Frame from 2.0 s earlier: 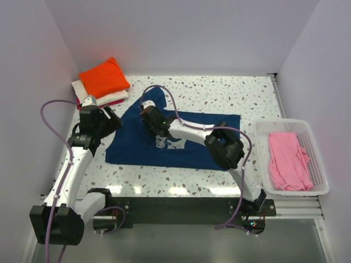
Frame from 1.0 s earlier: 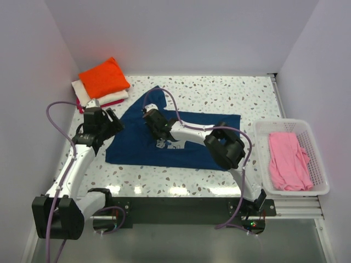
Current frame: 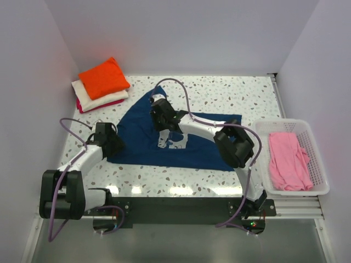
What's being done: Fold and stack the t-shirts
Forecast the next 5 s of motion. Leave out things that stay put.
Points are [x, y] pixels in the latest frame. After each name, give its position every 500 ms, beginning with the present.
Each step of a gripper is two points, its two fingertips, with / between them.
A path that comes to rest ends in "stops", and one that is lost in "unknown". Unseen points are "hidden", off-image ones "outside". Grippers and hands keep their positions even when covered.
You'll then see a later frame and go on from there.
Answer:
robot's left gripper: [115, 151]/[123, 145] [113, 153]/[121, 146] [113, 153]/[121, 146] [113, 153]/[121, 146] [113, 153]/[120, 146] [114, 136]/[123, 129] [125, 99]/[135, 94] [146, 90]/[156, 91] [150, 87]/[158, 89] [156, 88]/[156, 88] [146, 82]/[146, 82]
robot's right gripper: [155, 127]/[158, 126] [154, 130]/[158, 129] [155, 130]/[157, 129] [157, 129]/[157, 129] [163, 125]/[164, 125] [162, 123]/[169, 122] [197, 114]/[206, 115] [199, 109]/[206, 111] [198, 109]/[206, 110] [198, 109]/[206, 110] [203, 109]/[210, 111]

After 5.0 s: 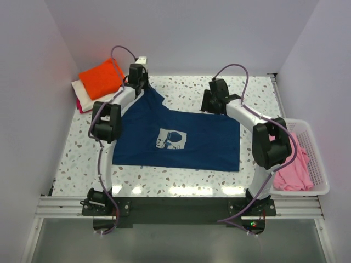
robot's left gripper: [146, 82]/[146, 82] [142, 73]/[142, 73] [143, 73]/[143, 73] [142, 73]/[142, 73] [142, 77]/[142, 77] [135, 75]/[135, 75] [125, 88]/[125, 88] [121, 113]/[121, 113] [118, 122]/[118, 122] [120, 137]/[120, 137] [121, 139]/[121, 139]
robot's right gripper: [203, 109]/[211, 111] [215, 108]/[222, 110] [228, 110]/[236, 113] [231, 110]/[236, 112] [234, 112]/[234, 112] [237, 112]/[237, 112] [238, 122]/[238, 122] [237, 132]/[237, 132] [236, 134]/[236, 134] [231, 133]/[236, 136] [193, 126]/[200, 126]

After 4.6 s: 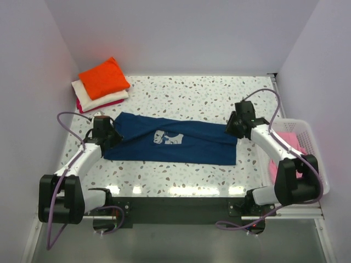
robot's left gripper: [121, 138]/[121, 138] [120, 140]/[120, 140] [118, 138]/[118, 138] [119, 140]/[119, 140] [120, 144]/[122, 142] [118, 140]/[124, 135] [129, 134]/[137, 130] [134, 128]/[140, 125] [140, 127]/[141, 126] [142, 127]/[142, 127] [144, 139]/[144, 139]
robot's right gripper: [225, 132]/[230, 134] [187, 124]/[194, 124] [179, 123]/[186, 123] [176, 132]/[182, 131] [179, 140]/[185, 139] [170, 129]/[175, 128] [169, 129]/[175, 128] [171, 130]/[177, 129] stops

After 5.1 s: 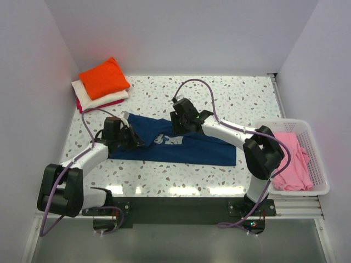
robot's right gripper: [173, 131]/[179, 130] [180, 130]/[187, 129] [194, 128]/[203, 129] [193, 132]/[200, 132] [196, 135]/[199, 135] [197, 135]/[197, 135] [196, 132]/[199, 132] [190, 136]/[195, 135] [184, 136]/[190, 135] [188, 134]/[188, 134] [189, 132]/[189, 132]

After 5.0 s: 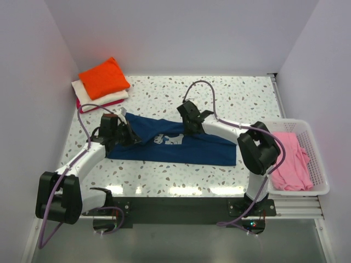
navy blue t-shirt: [168, 142] [169, 144] [169, 144] [170, 141] [173, 134] [175, 131] [176, 133] [177, 133] [175, 133] [172, 132] [169, 131]
robot's left gripper: [141, 139]/[141, 139] [141, 142]/[141, 142] [139, 148]/[144, 145] [134, 128]/[135, 127] [134, 122]/[134, 122] [146, 98]/[149, 97] [168, 91]/[175, 88] [158, 88]/[164, 85] [153, 100]/[156, 99] [152, 92]/[160, 89] [143, 80]/[149, 77]
robot's right gripper: [189, 131]/[189, 131] [193, 136]/[193, 136] [191, 138]/[193, 138] [190, 131]/[199, 130] [207, 133]/[215, 134] [205, 150]/[212, 153] [187, 159]/[199, 160] [187, 156]/[198, 154] [177, 173]/[187, 167] [149, 170]/[160, 164] [176, 142]/[187, 140]

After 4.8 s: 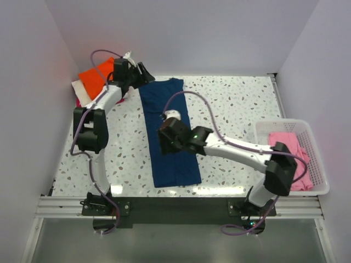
robot's left gripper: [147, 82]/[154, 79] [147, 128]/[151, 126] [157, 171]/[163, 171] [158, 179]/[166, 179] [161, 182]/[163, 182] [161, 180]/[161, 180] [160, 183]/[160, 183] [157, 189]/[157, 189] [155, 180]/[161, 181] [153, 180]/[161, 179] [155, 171]/[160, 170]
robot's right gripper: [161, 149]/[173, 146] [194, 157]/[202, 156] [196, 169]/[202, 167] [193, 175]/[198, 174] [194, 176]/[199, 175] [196, 176]/[197, 176] [198, 175]/[199, 175] [199, 177]/[203, 176] [198, 174]/[205, 173] [199, 171]/[205, 170] [160, 134]/[164, 133]

